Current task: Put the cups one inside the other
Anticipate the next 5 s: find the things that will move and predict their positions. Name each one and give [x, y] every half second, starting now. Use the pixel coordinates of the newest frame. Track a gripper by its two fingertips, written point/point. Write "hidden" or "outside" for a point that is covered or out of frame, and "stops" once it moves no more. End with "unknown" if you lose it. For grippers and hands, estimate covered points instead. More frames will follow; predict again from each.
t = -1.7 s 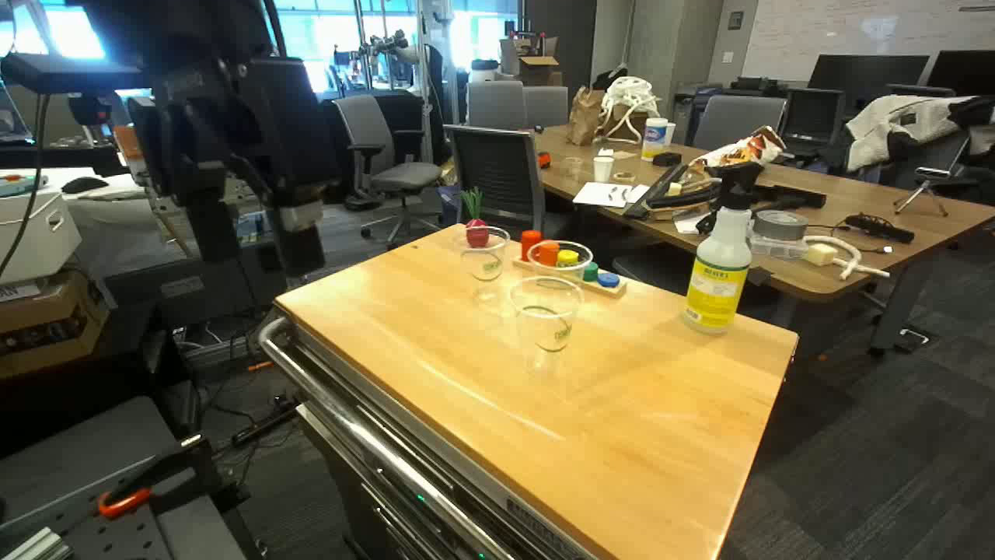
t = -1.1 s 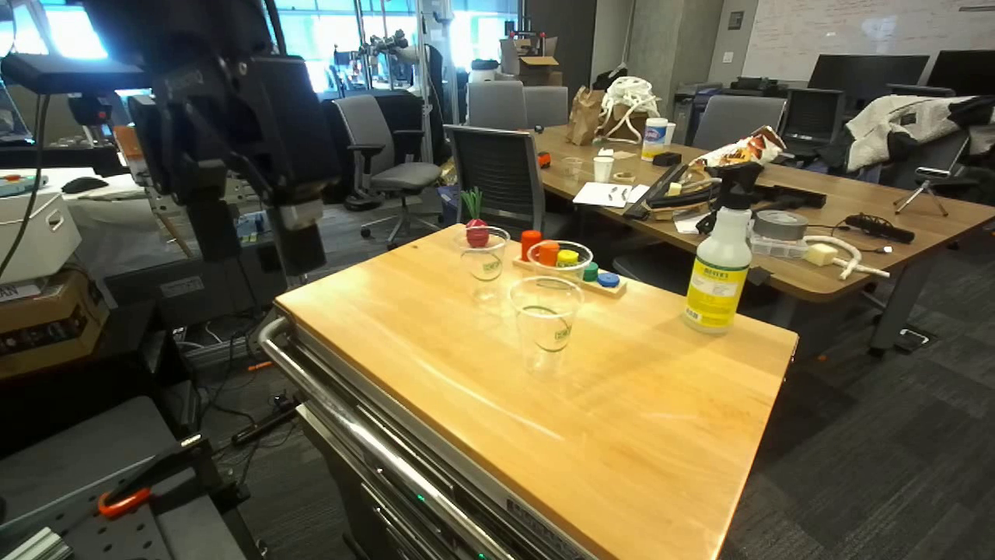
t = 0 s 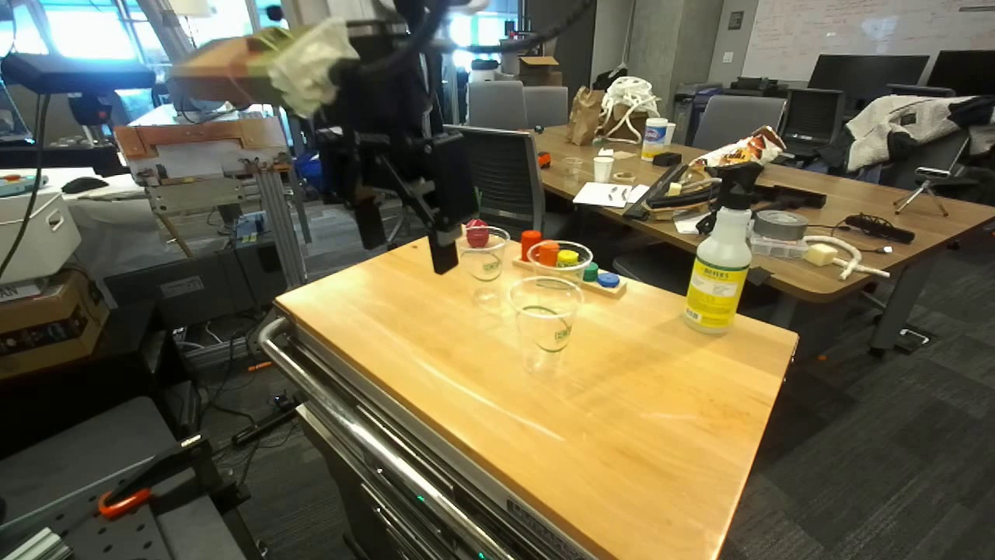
clear plastic cup: [546, 322] [546, 322] [546, 322] [546, 322] [546, 322] [543, 325] [534, 246] [534, 184] [556, 204] [568, 234] [554, 262]
gripper: [446, 270]/[379, 249] [536, 279]/[474, 258] [586, 305]/[526, 282] [603, 340]/[546, 308] [581, 353]/[557, 334] [559, 344]/[556, 341] [551, 277]/[548, 275] [546, 169]/[544, 168] [580, 211]/[578, 210] [588, 225]/[585, 224] [567, 251]/[565, 249]

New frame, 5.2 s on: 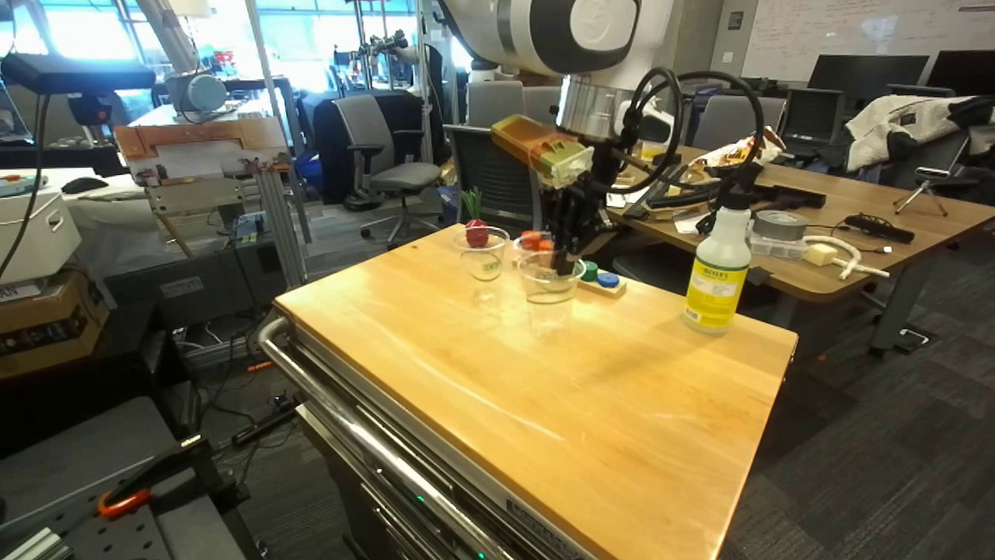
clear plastic cup: [549, 274] [549, 280] [547, 282] [546, 284] [555, 282] [556, 282] [557, 282] [558, 282] [558, 284] [521, 232] [460, 173]
clear plastic cup: [550, 291] [549, 292] [547, 292] [546, 292] [555, 289] [556, 288] [557, 288] [558, 288] [558, 290] [521, 240] [462, 181]
gripper: [564, 276]/[558, 271] [576, 284]/[546, 261] [583, 265]/[539, 237] [570, 299]/[527, 267] [577, 298]/[536, 265] [581, 298]/[540, 266] [590, 300]/[549, 268] [593, 298]/[576, 284] [580, 297]/[578, 294] [544, 242]/[541, 241] [469, 161]/[467, 160]

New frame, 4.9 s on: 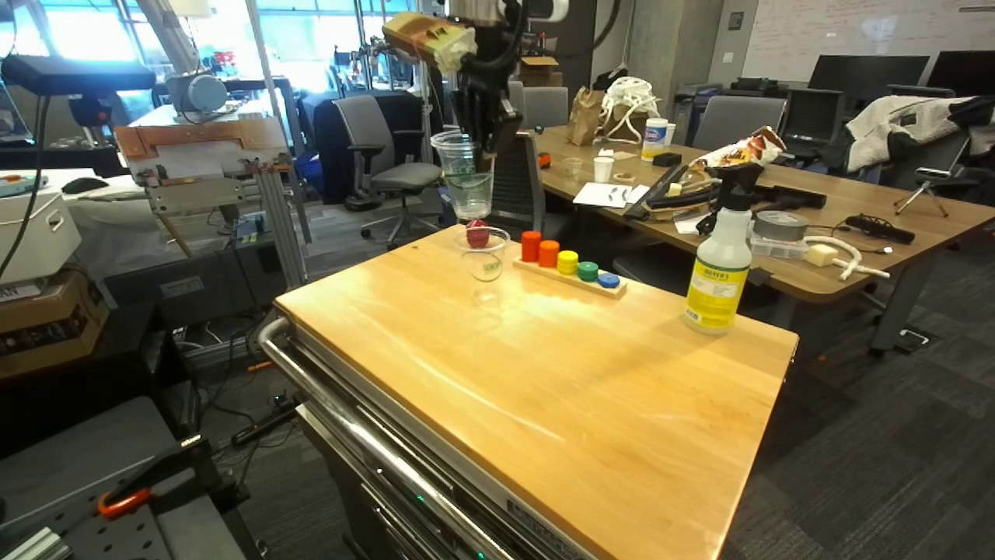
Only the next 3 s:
clear plastic cup: [465, 171] [448, 180] [453, 193] [467, 213] [473, 232] [481, 258] [486, 264]
clear plastic cup: [466, 179] [451, 187] [456, 201] [470, 221] [476, 240] [483, 264] [486, 269]
gripper: [484, 172]/[482, 171] [448, 171]/[446, 170] [473, 192]/[470, 191] [486, 210]/[483, 209] [488, 231]/[486, 230] [498, 249]/[486, 242] [505, 202]/[472, 186]

